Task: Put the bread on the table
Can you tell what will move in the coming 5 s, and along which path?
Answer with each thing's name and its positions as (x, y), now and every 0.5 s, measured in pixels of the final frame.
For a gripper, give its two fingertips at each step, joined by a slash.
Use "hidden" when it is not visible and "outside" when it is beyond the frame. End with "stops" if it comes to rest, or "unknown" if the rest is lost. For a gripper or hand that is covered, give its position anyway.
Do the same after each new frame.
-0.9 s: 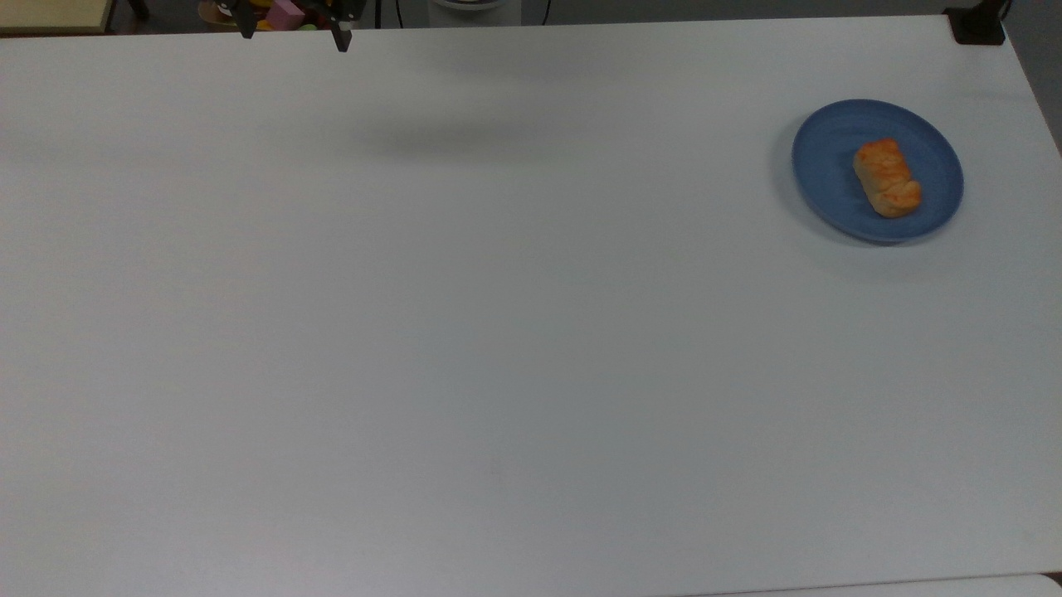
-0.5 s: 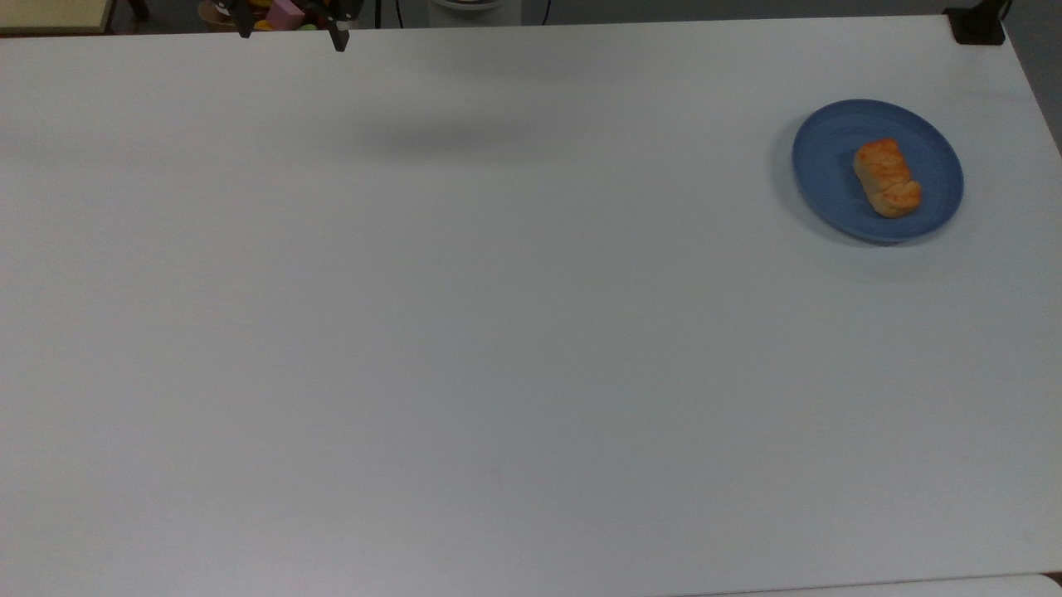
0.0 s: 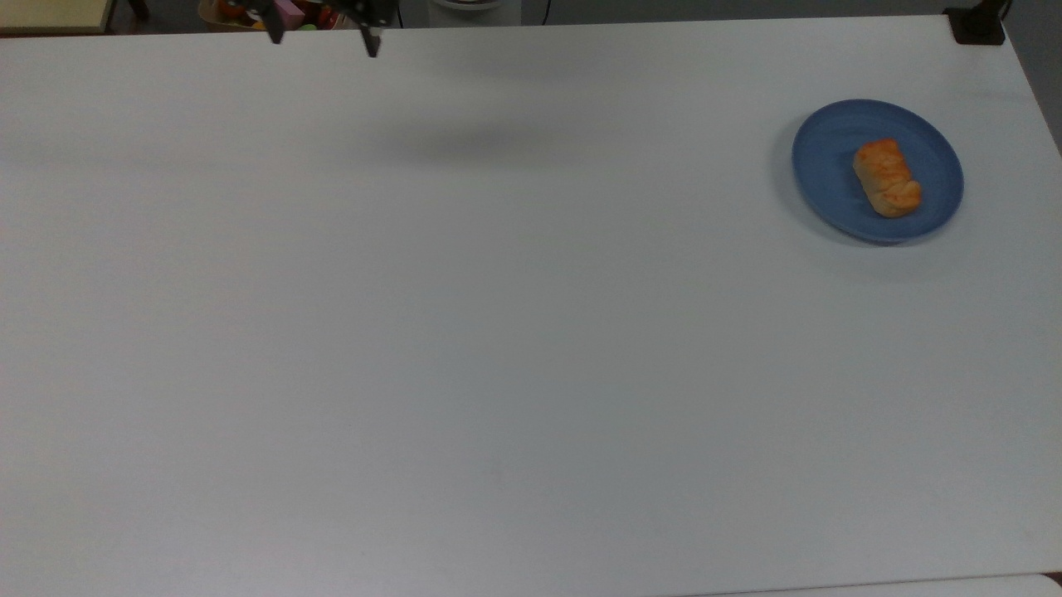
golden bread pastry: (888, 177) (888, 177) (888, 177) (888, 177) (888, 177) (888, 177) (907, 174) (803, 121) (441, 104) (260, 123) (156, 144)
gripper: (285, 39)/(372, 51) (496, 41)/(586, 47) (750, 36)/(840, 30) (824, 102)/(900, 96) (861, 153)/(929, 145) (870, 187)/(915, 180) (900, 182)/(916, 179) (802, 123)/(813, 121) (434, 103)/(446, 103) (177, 107)/(187, 108) (151, 158)/(159, 160)

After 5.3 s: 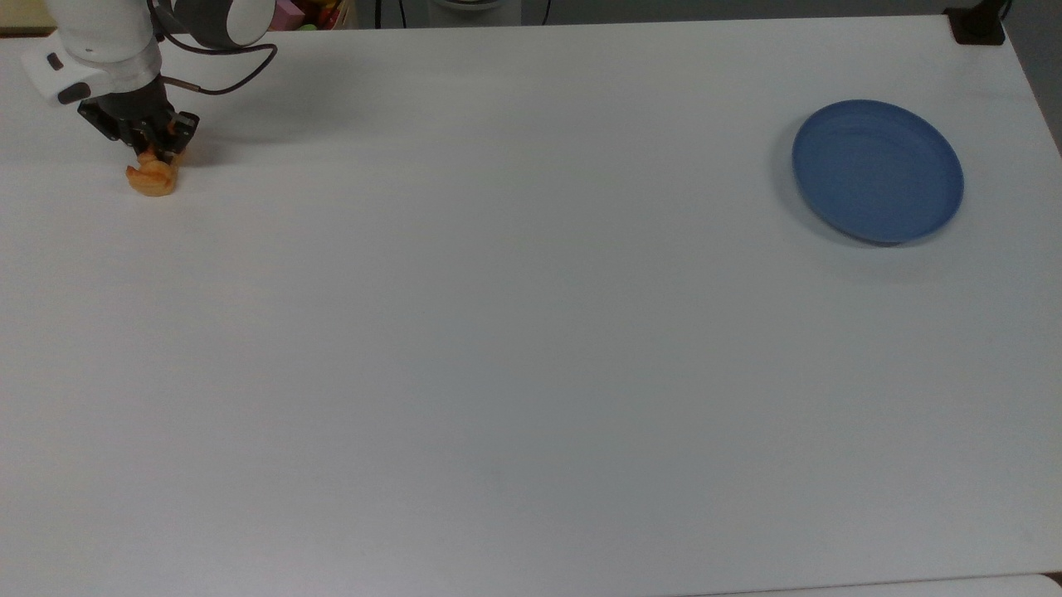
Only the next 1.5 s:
gripper: (148, 165)/(167, 168) (115, 149)/(183, 164) (105, 148)/(174, 170) (247, 95)/(328, 111)

